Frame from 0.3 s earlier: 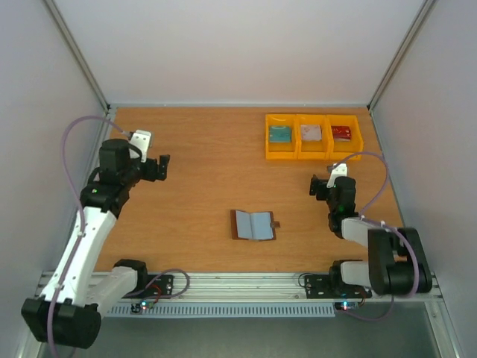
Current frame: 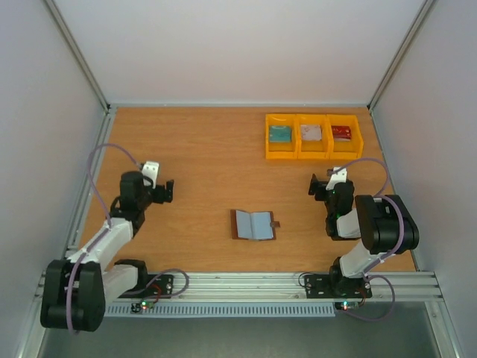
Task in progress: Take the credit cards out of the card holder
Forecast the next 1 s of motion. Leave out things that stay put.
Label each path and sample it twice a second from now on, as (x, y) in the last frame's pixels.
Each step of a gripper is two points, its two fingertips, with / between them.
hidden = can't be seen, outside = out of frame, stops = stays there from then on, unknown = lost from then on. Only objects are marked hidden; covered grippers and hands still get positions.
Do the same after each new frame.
robot's left gripper: (146, 176)/(172, 181) (150, 169)/(175, 174) (148, 160)/(174, 164)
robot's right gripper: (314, 178)/(340, 173) (309, 166)/(334, 158) (309, 169)/(335, 161)

